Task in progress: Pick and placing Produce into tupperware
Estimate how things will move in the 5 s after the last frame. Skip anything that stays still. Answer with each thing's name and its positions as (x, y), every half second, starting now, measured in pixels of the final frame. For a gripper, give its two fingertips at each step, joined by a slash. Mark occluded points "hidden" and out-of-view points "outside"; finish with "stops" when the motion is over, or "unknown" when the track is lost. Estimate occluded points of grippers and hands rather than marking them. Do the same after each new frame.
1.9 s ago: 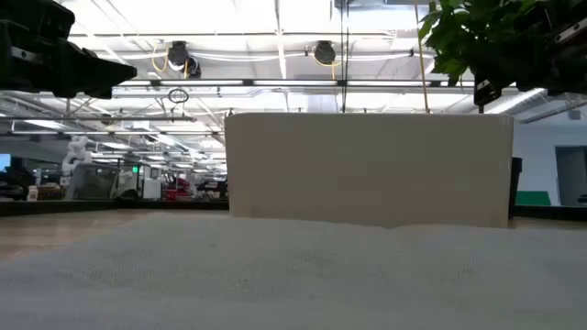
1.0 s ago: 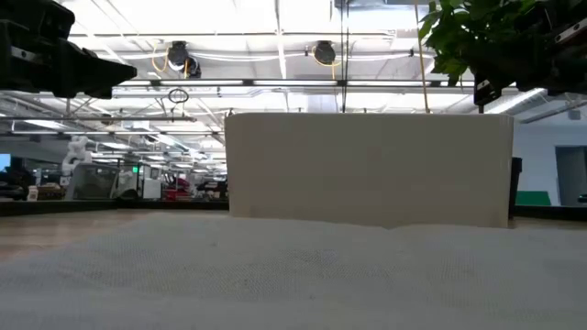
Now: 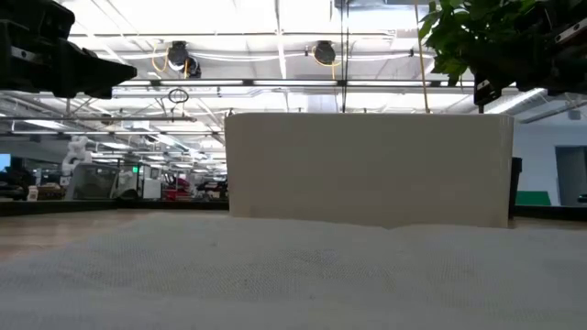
robot's left gripper: (136, 73)/(134, 73) (136, 73)/(134, 73) (136, 73)/(134, 73) (136, 73)/(134, 72) (136, 51)/(135, 50) (134, 23)/(133, 22) (149, 35)/(149, 35) (162, 26)/(162, 26) (161, 11)/(161, 11) (162, 16)/(162, 16) (163, 19)/(161, 18)
robot's right gripper: (461, 70)/(461, 70) (461, 70)/(461, 70) (461, 70)/(461, 70) (461, 70)/(461, 70) (461, 66)/(461, 66) (463, 65)/(463, 65) (477, 64)/(477, 64) (494, 74)/(494, 74) (521, 56)/(521, 56) (542, 68)/(533, 74) outside/(549, 123)

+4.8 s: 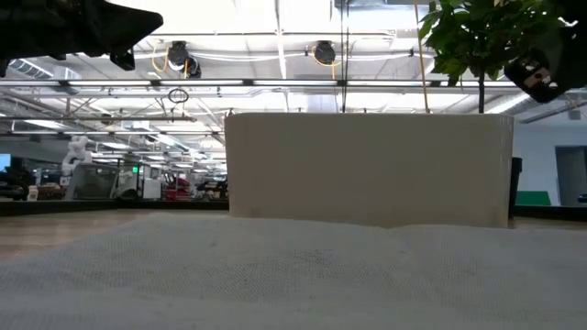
robot's left gripper: (163, 18)/(161, 17) (163, 22)/(162, 21) (163, 27)/(162, 25) (163, 30)/(162, 28) (163, 31)/(162, 29) (163, 33)/(162, 31) (163, 35)/(162, 34) (163, 35)/(162, 34) (163, 35)/(162, 34) (163, 35)/(162, 34) (163, 42)/(162, 40)
robot's right gripper: outside/(555, 96) outside/(568, 143) outside/(584, 179) outside outside outside outside outside outside outside outside/(533, 142)

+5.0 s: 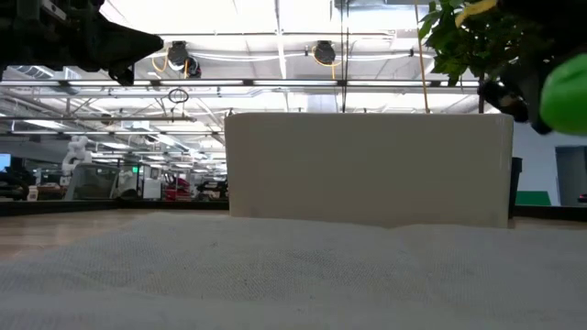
green apple: (581, 94) (489, 51) (437, 37) (387, 54) (373, 106) (375, 120) (380, 124) (377, 119) hidden hidden hidden
robot's left gripper: (163, 42)/(162, 40) (163, 42)/(162, 40) (163, 42)/(162, 40) (163, 42)/(162, 41) (163, 45)/(162, 44) (163, 46)/(162, 45) (163, 48)/(162, 47) (163, 52)/(161, 51) stops
robot's right gripper: outside/(533, 142) (489, 56)/(447, 89) (431, 39)/(401, 68) (375, 55)/(353, 79) (374, 131)/(347, 144) (385, 153)/(349, 159) (376, 149)/(343, 156) (391, 166)/(355, 175) (410, 186)/(370, 193) (400, 189)/(362, 196) (404, 203)/(365, 207)

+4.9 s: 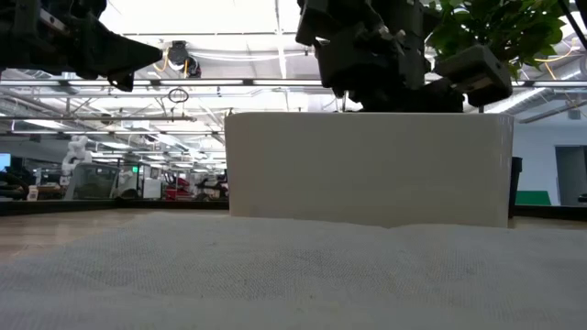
robot's right gripper: (407, 204)/(367, 208) (404, 216)/(365, 218) (402, 220)/(362, 221) (405, 219)/(360, 221) (407, 219)/(363, 221) (411, 219)/(361, 222) (404, 174)/(355, 182) (362, 127)/(341, 129) (358, 169)/(357, 169) (373, 180)/(373, 180) (385, 183)/(384, 183)

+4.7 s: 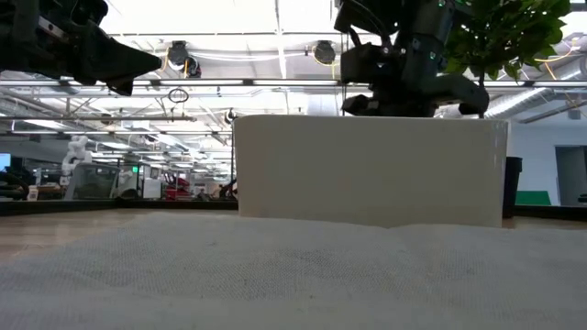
robot's left gripper: (162, 62)/(160, 61) (162, 62)/(160, 60) (162, 62)/(160, 60) (162, 62)/(160, 60) (166, 64)/(165, 63) (169, 71)/(168, 70) (172, 79)/(172, 78) (192, 103)/(192, 102) (244, 121)/(244, 120) (277, 138)/(277, 137) (279, 144)/(279, 144)
robot's right gripper: (378, 182)/(378, 182) (388, 182)/(388, 182) (374, 178)/(374, 178) (332, 160)/(332, 160) (332, 76)/(332, 76) (389, 30)/(389, 30) (425, 46)/(425, 46) (439, 60)/(439, 60) (439, 72)/(439, 72) stops

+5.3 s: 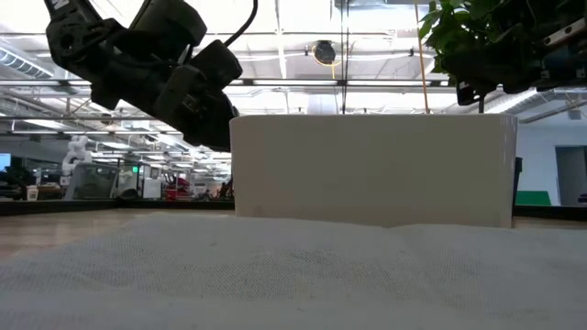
robot's left gripper: (275, 152)/(275, 151) (272, 153)/(271, 152) (275, 151)/(275, 151) (290, 145)/(291, 145) (314, 100)/(314, 99) (317, 98)/(317, 97) (315, 100)/(315, 100) (334, 111)/(337, 106) (344, 142)/(346, 129) (344, 153)/(341, 142) (345, 173)/(341, 165)
robot's right gripper: (440, 73)/(440, 73) (440, 77)/(440, 77) (440, 78)/(440, 78) (440, 80)/(440, 80) (444, 60)/(444, 60) (451, 51)/(451, 51) (452, 57)/(452, 57) (453, 62)/(453, 62) (453, 63)/(453, 63) (453, 67)/(453, 67) (454, 72)/(454, 72)

